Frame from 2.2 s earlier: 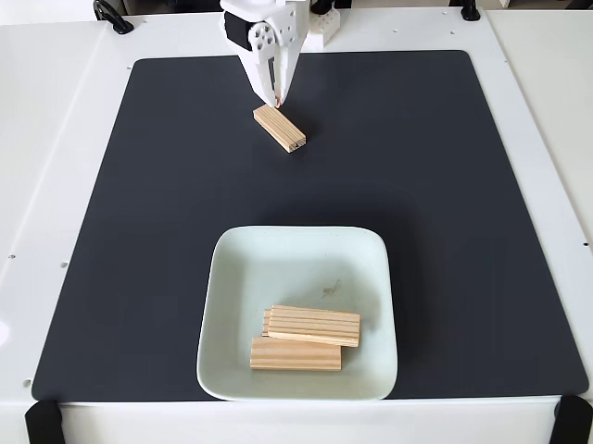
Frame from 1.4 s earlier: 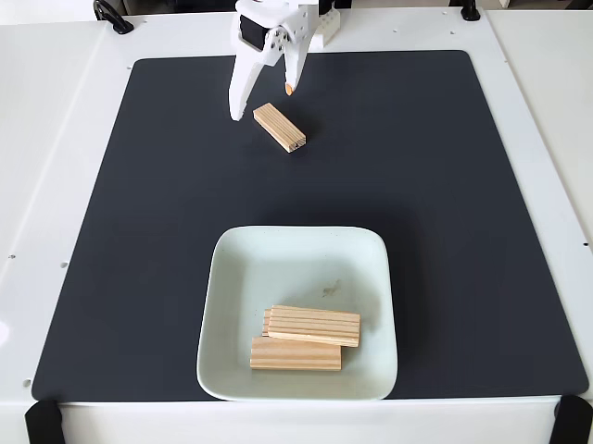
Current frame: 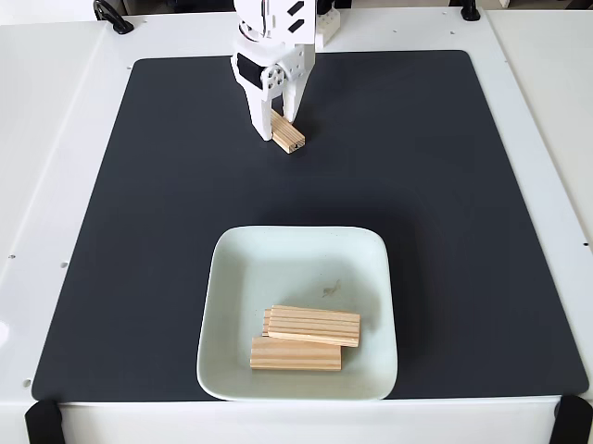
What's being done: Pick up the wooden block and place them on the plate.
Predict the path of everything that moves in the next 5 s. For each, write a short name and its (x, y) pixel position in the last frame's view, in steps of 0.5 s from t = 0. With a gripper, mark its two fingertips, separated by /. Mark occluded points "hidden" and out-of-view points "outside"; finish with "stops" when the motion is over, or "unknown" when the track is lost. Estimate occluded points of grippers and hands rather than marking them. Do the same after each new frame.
wooden block: (280, 129) (281, 130) (293, 145) (306, 161) (319, 175) (318, 188) (310, 203) (310, 212) (310, 218) stops
gripper: (285, 137)/(272, 145) (285, 138)/(275, 144) (279, 97)/(272, 96) (305, 166)/(306, 166) (320, 177)/(322, 180) (317, 189)/(319, 193) (309, 202)/(310, 207) (309, 202)/(310, 207) (310, 221)/(312, 226) stops

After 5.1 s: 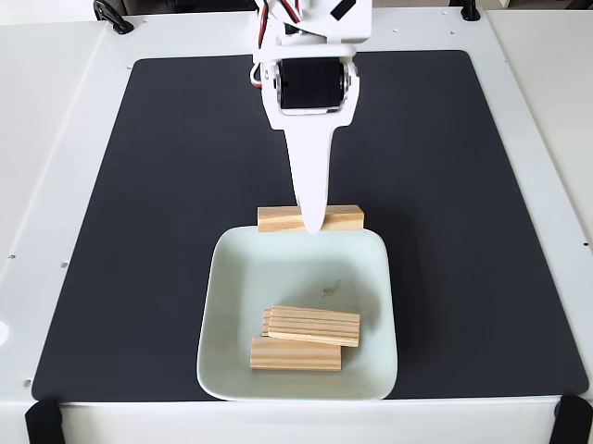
wooden block: (310, 218) (309, 232) (301, 287) stops
wooden block: (314, 326) (314, 328) (314, 338) stops
gripper: (310, 221)/(312, 226) (310, 222)/(313, 229) (309, 208)/(320, 244) (309, 211)/(319, 242) (312, 219)/(312, 219) (328, 155)/(328, 155) (320, 33)/(320, 33) outside (303, 63)/(303, 63) (302, 100)/(302, 100) (302, 104)/(302, 104)

